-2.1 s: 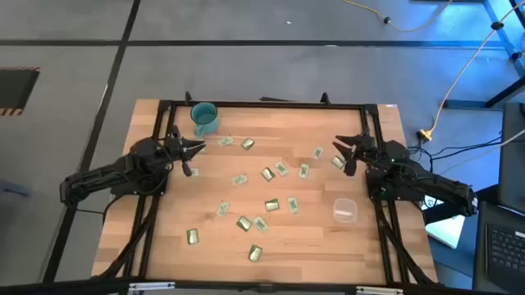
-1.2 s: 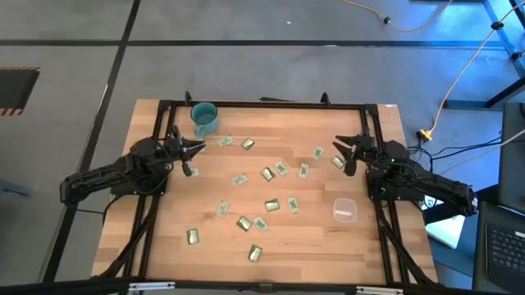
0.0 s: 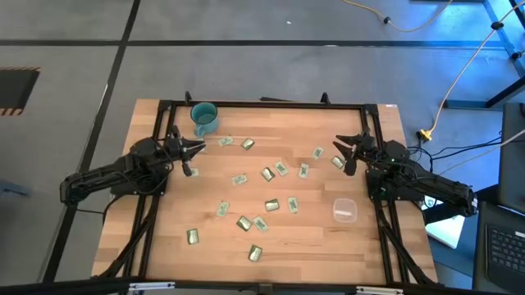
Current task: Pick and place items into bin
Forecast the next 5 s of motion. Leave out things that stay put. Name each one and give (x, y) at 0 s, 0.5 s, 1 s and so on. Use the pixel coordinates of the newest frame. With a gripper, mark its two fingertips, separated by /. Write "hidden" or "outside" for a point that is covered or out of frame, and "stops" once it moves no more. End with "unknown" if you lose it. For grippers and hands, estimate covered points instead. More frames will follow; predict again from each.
robot's left gripper: (206, 143)/(206, 145) (205, 142)/(206, 144) (207, 142)/(208, 147) (214, 143)/(216, 149) (226, 138)/(228, 143) (230, 138)/(231, 143) (229, 140)/(230, 143) (230, 142)/(231, 144) (235, 143)/(235, 143) (229, 122)/(229, 122) (220, 115)/(220, 116)
robot's right gripper: (333, 142)/(336, 137) (333, 142)/(336, 137) (334, 142)/(336, 136) (338, 133)/(342, 128) stops

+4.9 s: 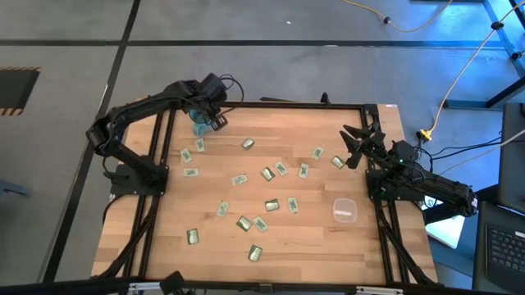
small green paper banknote: hidden hidden (245, 147) (250, 151) (252, 158) (252, 159) (252, 159) (253, 159) (264, 164) (290, 175) (316, 186)
robot's left gripper: (217, 112)/(217, 112) (228, 125)/(228, 125) (247, 139)/(247, 139) (254, 152)/(254, 152) (255, 160)/(255, 160) (255, 160)/(255, 160) (256, 161)/(256, 161) (256, 161)/(256, 161) (256, 161)/(256, 161) (251, 151)/(250, 157) (241, 137)/(241, 144)
robot's right gripper: (340, 131)/(344, 126) (340, 131)/(344, 126) (328, 148)/(330, 141) (308, 157)/(308, 149) (273, 165)/(271, 157) (262, 168)/(260, 161) (259, 165)/(258, 158) (260, 163)/(258, 156) (259, 159)/(259, 158) (262, 155)/(262, 155) (313, 177)/(313, 177)

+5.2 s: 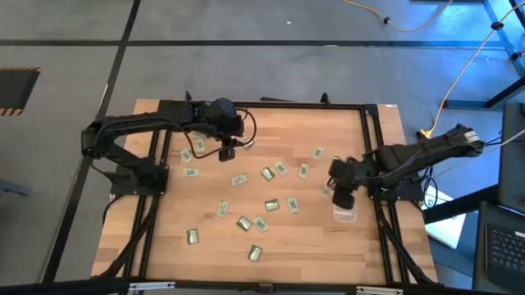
small green paper banknote: (326, 191) hidden hidden hidden (343, 212) (343, 212) (343, 212) (343, 212) (343, 212) (343, 212) hidden
robot's left gripper: (242, 138)/(242, 144) (242, 139)/(242, 145) (242, 140)/(242, 145) (242, 138)/(242, 144) (236, 133)/(236, 137) (225, 142)/(225, 145) (214, 143)/(214, 148) (213, 143)/(214, 148) (213, 144)/(214, 148) (213, 143)/(214, 147) (212, 138)/(212, 142)
robot's right gripper: (334, 191)/(334, 191) (352, 208)/(352, 208) (348, 212)/(348, 212) (350, 209)/(353, 205) (341, 182)/(344, 178) (336, 169)/(339, 164) (340, 160)/(343, 157) (341, 164)/(345, 161) (340, 167)/(343, 164) (342, 167)/(343, 166) (332, 165)/(332, 164)

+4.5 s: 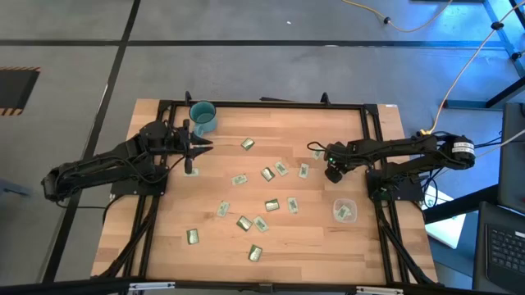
robot's right gripper: (342, 167)/(343, 166) (332, 165)/(332, 164) (343, 202)/(343, 202) (348, 212)/(348, 212) (347, 214)/(348, 214) (350, 212)/(354, 209) (344, 191)/(347, 188) (319, 160)/(321, 157) (319, 151)/(321, 149) (320, 149)/(324, 143) (323, 152)/(326, 149)

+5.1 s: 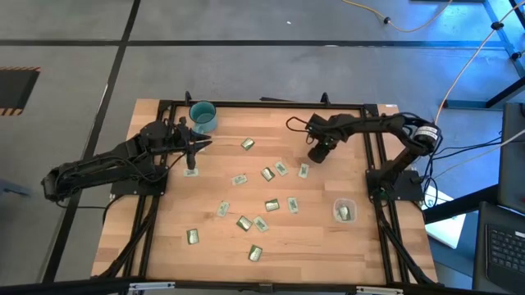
robot's right gripper: (322, 151)/(325, 147) (321, 151)/(324, 148) (317, 151)/(320, 148) (315, 151)/(318, 148) (317, 150)/(318, 150) (317, 155)/(318, 154) (332, 182)/(332, 181) (347, 210)/(347, 210) (349, 210)/(350, 209) (341, 206)/(346, 202) (310, 173)/(314, 169)

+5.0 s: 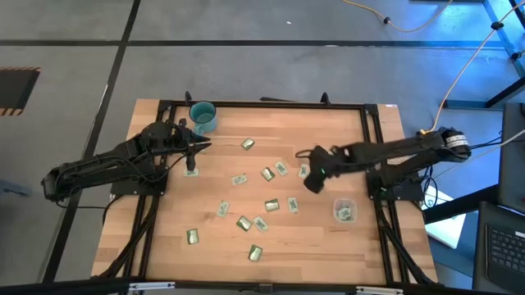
small green paper banknote: (304, 170) (304, 170) (304, 170) (304, 170) hidden hidden hidden hidden (340, 211) stops
robot's right gripper: (310, 173)/(314, 169) (307, 169)/(310, 165) (308, 171)/(309, 168) (310, 169)/(310, 169) (334, 194)/(334, 194) (348, 212)/(348, 212) (347, 213)/(348, 212) (349, 213)/(353, 210) (320, 200)/(323, 196) (286, 178)/(287, 174) (285, 173)/(285, 169)

